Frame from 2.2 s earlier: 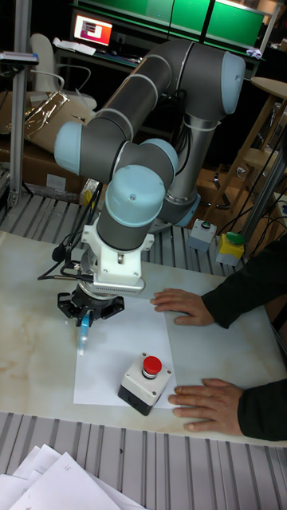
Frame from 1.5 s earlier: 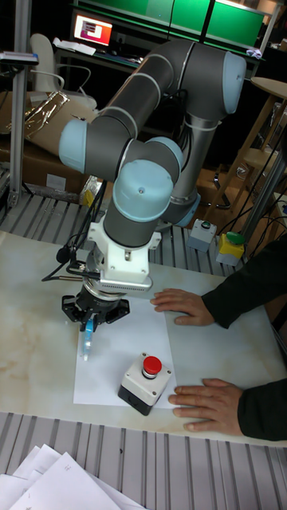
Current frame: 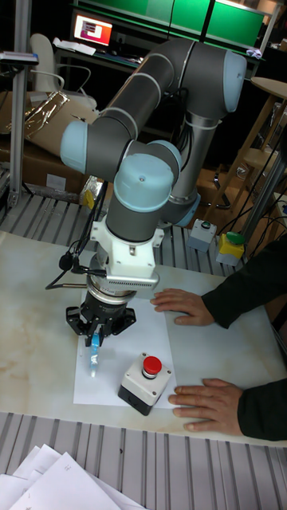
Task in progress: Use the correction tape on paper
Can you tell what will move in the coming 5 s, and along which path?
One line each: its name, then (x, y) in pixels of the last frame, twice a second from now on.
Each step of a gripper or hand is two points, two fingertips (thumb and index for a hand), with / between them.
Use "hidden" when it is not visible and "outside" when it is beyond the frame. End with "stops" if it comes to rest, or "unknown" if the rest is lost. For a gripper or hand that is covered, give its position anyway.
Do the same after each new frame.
blue correction tape dispenser: (95, 353) (92, 350) (88, 343) (84, 337) (83, 337) stops
robot gripper: (88, 345)/(100, 346) (86, 341)/(97, 342) (82, 335)/(94, 336) (79, 329)/(90, 330) (78, 328)/(90, 329) (78, 328)/(89, 330) (78, 328)/(89, 330) (77, 327)/(88, 329) (77, 326)/(88, 327) stops

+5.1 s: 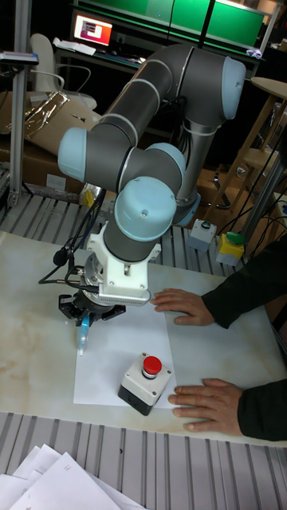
blue correction tape dispenser: (83, 335) (83, 336) (83, 338) (83, 338) (83, 336) (83, 336) (85, 338) (85, 342) (86, 346) (87, 349) (88, 358)
robot gripper: (78, 325)/(90, 326) (78, 327)/(90, 328) (78, 330)/(89, 330) (78, 330)/(89, 331) (77, 327)/(89, 328) (78, 327)/(90, 328) (80, 331)/(91, 332) (80, 334)/(92, 335) (80, 337)/(92, 338) (82, 340)/(94, 342) (82, 350)/(94, 351)
hand on the left: (175, 321)/(155, 309) (175, 321)/(155, 309) (175, 321)/(155, 309) (175, 321)/(155, 309) (175, 321)/(155, 309) (175, 321)/(155, 309) (175, 321)/(155, 309) (175, 321)/(155, 309) (175, 321)/(155, 309) (183, 258)/(159, 270) (190, 237)/(163, 249)

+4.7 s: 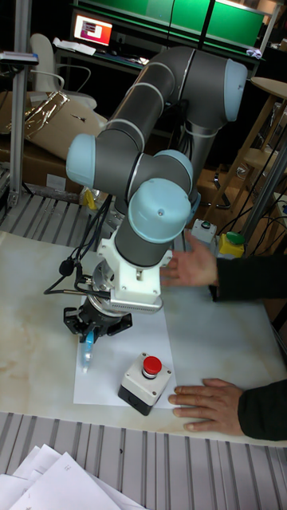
blue correction tape dispenser: (88, 351) (88, 363) (88, 360) (88, 352) (88, 343) (88, 339) (87, 338) (86, 337) (84, 339) (83, 341) (83, 341)
robot gripper: (83, 342)/(94, 343) (82, 355)/(94, 356) (82, 352)/(94, 353) (82, 343)/(94, 344) (82, 334)/(95, 335) (82, 330)/(94, 331) (81, 329)/(93, 331) (81, 328)/(92, 330) (80, 330)/(91, 331) (78, 332)/(90, 333) (78, 332)/(89, 333)
hand on the left: (187, 233)/(161, 254) (193, 239)/(164, 247) (191, 255)/(163, 257) (186, 279)/(161, 278) (182, 304)/(158, 298) (180, 313)/(157, 306) stops

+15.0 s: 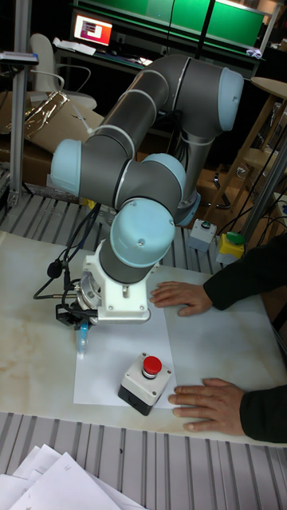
blue correction tape dispenser: (83, 338) (82, 338) (83, 336) (86, 332) (89, 327) (97, 335) (107, 346) (103, 343) (94, 334) (85, 325) (83, 327)
robot gripper: (77, 329)/(88, 330) (77, 329)/(88, 330) (77, 328)/(89, 328) (80, 323)/(92, 324) (83, 318)/(95, 319) (91, 327)/(103, 328) (101, 338)/(113, 339) (97, 335)/(109, 336) (89, 326)/(100, 327) (80, 317)/(91, 318) (77, 318)/(89, 319)

